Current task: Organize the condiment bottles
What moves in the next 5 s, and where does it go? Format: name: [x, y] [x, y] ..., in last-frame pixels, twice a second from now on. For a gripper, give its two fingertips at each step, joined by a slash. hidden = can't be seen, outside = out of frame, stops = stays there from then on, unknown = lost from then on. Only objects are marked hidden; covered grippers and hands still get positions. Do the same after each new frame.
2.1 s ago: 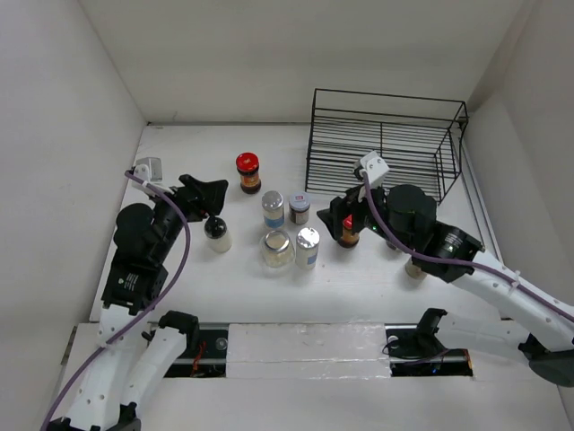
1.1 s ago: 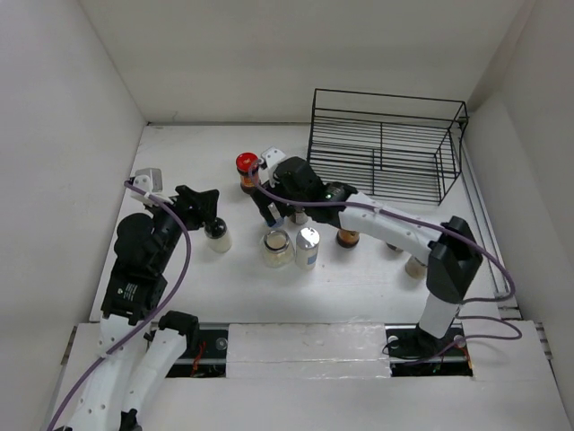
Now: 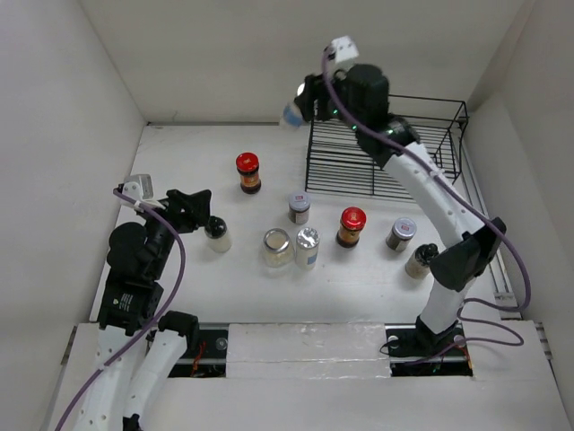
blue-label bottle with silver lid: [294, 109] [335, 94] [342, 88] [339, 83] [332, 112] stops
blue-label bottle with silver lid: [307, 248] [307, 248] [307, 248] [307, 248] [307, 248] [307, 248] [307, 248] [307, 248] [329, 193] [370, 97] [372, 95]
robot's right gripper: [294, 100]/[314, 93] [341, 55]/[362, 52] [340, 64]/[360, 61] [336, 62]/[356, 60] [323, 96]/[347, 92] [352, 97]/[361, 95] [305, 242]/[329, 221] [296, 254]/[317, 235] [303, 218]/[321, 206] [370, 69]/[395, 67] [365, 88]/[386, 86]

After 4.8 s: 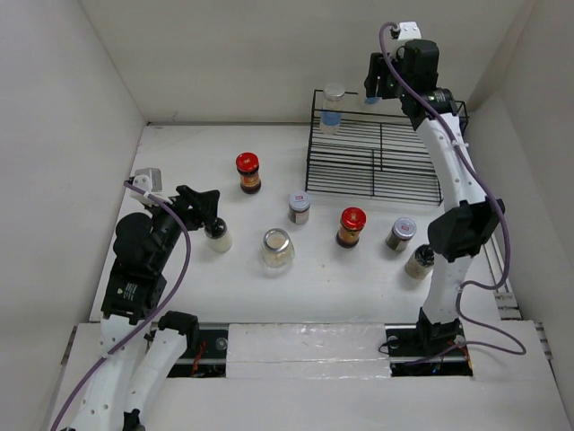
blue-label bottle with silver lid: [374, 91] [369, 102] [352, 109] stops
red-lid sauce jar: [248, 172] [248, 172] [248, 172] [248, 172] [248, 172] [248, 172] [251, 177] [344, 87] [388, 81] [390, 91] [384, 108]
robot's right gripper: [365, 81]/[386, 79] [360, 96]/[381, 93] [341, 106]/[366, 102] [354, 90]/[356, 89] [243, 175]/[266, 158] [233, 173]/[256, 158] [236, 175]/[254, 165] [304, 83]/[329, 73] [387, 62]/[413, 60] [380, 79]/[404, 78] [371, 104]/[393, 102]

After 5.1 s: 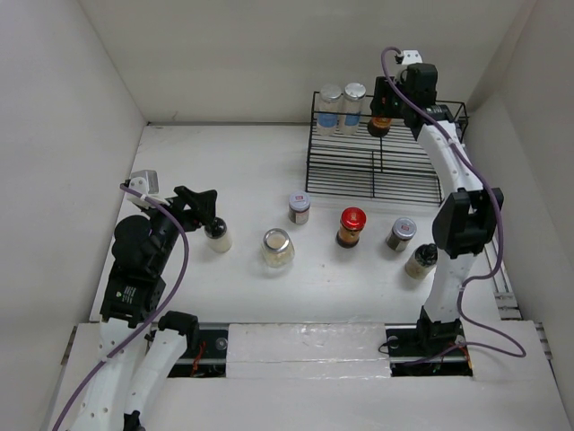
red-lid sauce jar: [351, 227] [351, 227] [351, 227] [350, 227] [357, 209] [395, 132] [421, 93] [415, 114] stops
robot's right gripper: [371, 104]/[393, 103] [383, 82]/[402, 81] [350, 196]/[381, 191] [338, 227]/[366, 220] [344, 220]/[366, 215] [410, 89]/[437, 92] [419, 78]/[443, 82] [410, 104]/[433, 107] [413, 91]/[445, 95] [430, 201]/[445, 209] [422, 232]/[437, 242]

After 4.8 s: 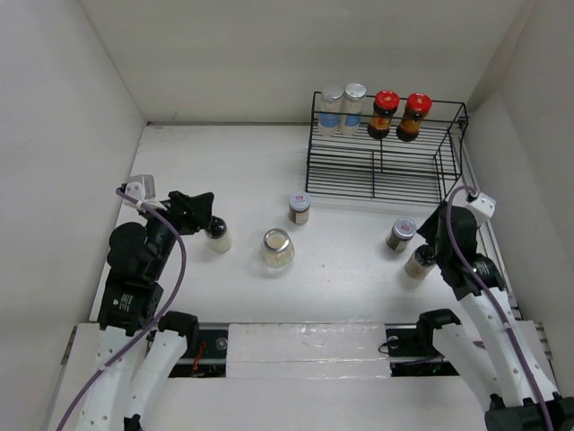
black-cap bottle of tan spice: [422, 261] [409, 264] [385, 264] [344, 193] [331, 161] [327, 144] [326, 137] stops
wide clear glass jar: [277, 248] [277, 248] [277, 248] [277, 248] [277, 248] [277, 248] [277, 248] [277, 248] [276, 247] [277, 243] [323, 179]
robot's right gripper: [427, 220]/[443, 230] [412, 241]/[426, 249] [395, 245]/[403, 248] [351, 173]/[360, 173] [329, 115]/[338, 114] [321, 117]/[329, 116] [309, 124]/[338, 119] [287, 228]/[311, 208] [267, 252]/[286, 229] [264, 246]/[280, 229] [303, 172]/[326, 157]

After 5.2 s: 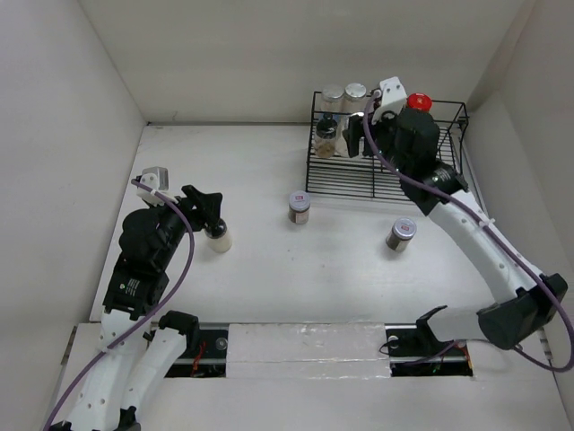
wide clear glass jar: [352, 136] [365, 135] [360, 136] stops
black-cap bottle of white powder: [217, 234] [217, 234] [217, 234] [217, 234] [217, 234] [217, 234] [228, 225] [298, 175] [400, 143] [393, 142] [391, 144]
robot's left gripper: [195, 196]/[219, 193] [195, 196]/[219, 193] [195, 196]/[219, 193] [194, 196]/[218, 193] [178, 196]/[192, 192] [174, 196]/[192, 191] [175, 196]/[193, 191] [179, 196]/[198, 192] [182, 196]/[200, 192] stops
robot's right gripper: [343, 131]/[369, 121] [355, 130]/[379, 123] [349, 132]/[371, 126] [352, 121]/[371, 116] [242, 226]/[257, 204] [208, 231]/[219, 211] [210, 226]/[214, 219] [317, 131]/[326, 126] [403, 120]/[412, 119] [393, 118]/[401, 117] [382, 127]/[414, 127]

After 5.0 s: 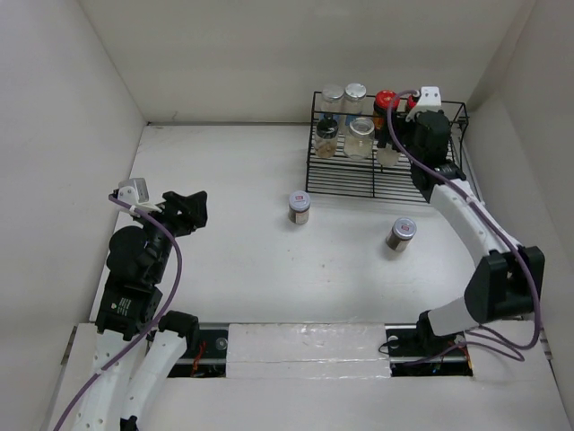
small white-lid spice jar: [401, 233] [401, 233] [401, 233] [416, 204] [429, 150] [419, 151] stops
small white-lid spice jar: [300, 207] [300, 207] [300, 207] [300, 207] [300, 207] [300, 207] [300, 207] [300, 207] [300, 207] [378, 151] [442, 137]
robot's right gripper: [383, 127]/[414, 127] [395, 204]/[424, 213] [394, 225]/[416, 233] [412, 199]/[434, 208] [427, 130]/[449, 138] [412, 134]/[438, 143] [411, 134]/[419, 135] [296, 218]/[320, 204] [289, 205]/[306, 197] [357, 146]/[380, 142] [444, 123]/[466, 132]

